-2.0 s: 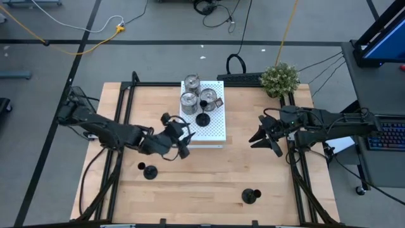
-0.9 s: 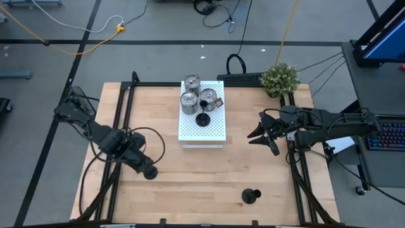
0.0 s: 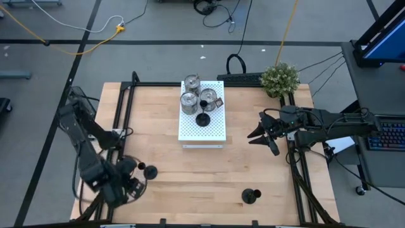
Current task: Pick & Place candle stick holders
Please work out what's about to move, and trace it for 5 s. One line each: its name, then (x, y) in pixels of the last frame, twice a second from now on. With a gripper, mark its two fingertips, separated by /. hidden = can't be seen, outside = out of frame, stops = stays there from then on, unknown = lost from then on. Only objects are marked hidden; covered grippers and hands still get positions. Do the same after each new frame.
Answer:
black candlestick holder: (148, 170) (148, 170) (148, 170) (148, 170) (155, 164) (162, 157) (170, 145) (181, 114) (185, 118) (188, 122) (188, 123)
robot's left gripper: (130, 178)/(137, 183) (136, 177)/(143, 182) (138, 170)/(145, 174) (143, 166)/(150, 170) (147, 167)/(151, 169) (152, 167)/(152, 167) (166, 141)/(166, 141) (181, 109)/(181, 109) (187, 113)/(187, 113) (189, 117)/(189, 117) (189, 118)/(189, 118)

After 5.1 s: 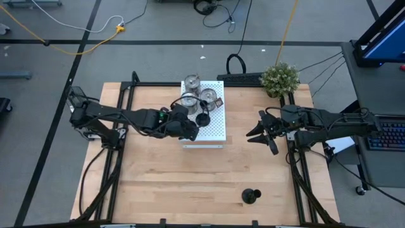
robot's left gripper: (189, 119)/(189, 119) (189, 119)/(190, 119) (189, 120)/(192, 122) (186, 119)/(194, 124) (185, 117)/(192, 122) (175, 117)/(181, 125) (173, 125)/(177, 135) (169, 142)/(171, 151) stops
robot's right gripper: (247, 141)/(246, 136) (247, 141)/(246, 136) (247, 141)/(246, 136) (247, 141)/(246, 137) (247, 141)/(246, 137) (247, 140)/(246, 136) (250, 150)/(247, 145) (259, 165)/(256, 160) (272, 185)/(269, 180) (265, 188)/(261, 182) (260, 199)/(254, 190)

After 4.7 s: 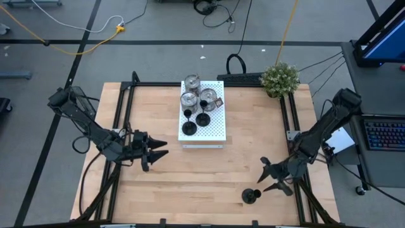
black candlestick holder: (251, 196) (251, 196) (251, 196) (244, 180) (236, 164) (228, 145) (218, 126) stops
robot's right gripper: (263, 192)/(258, 184) (257, 200)/(251, 192) (252, 198)/(247, 190) (250, 196)/(249, 194) (243, 183)/(243, 183) (229, 142)/(229, 142) (213, 119)/(213, 119) stops

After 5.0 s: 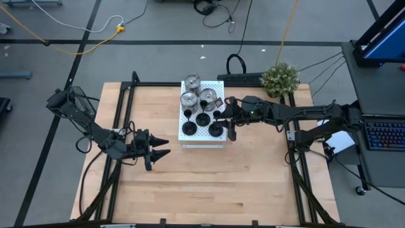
robot's left gripper: (169, 142)/(170, 150) (169, 142)/(170, 150) (169, 142)/(170, 150) (169, 142)/(170, 150) (169, 142)/(170, 150) (167, 141)/(167, 150) (158, 133)/(158, 143) (159, 137)/(158, 147) stops
robot's right gripper: (213, 122)/(213, 118) (212, 122)/(213, 113) (219, 116)/(220, 106) (229, 111)/(230, 104) (239, 111)/(239, 111) (253, 115)/(253, 114) (263, 116)/(263, 116) (259, 123)/(259, 123) (260, 123)/(260, 123) (263, 125)/(263, 124) (255, 128)/(255, 127)

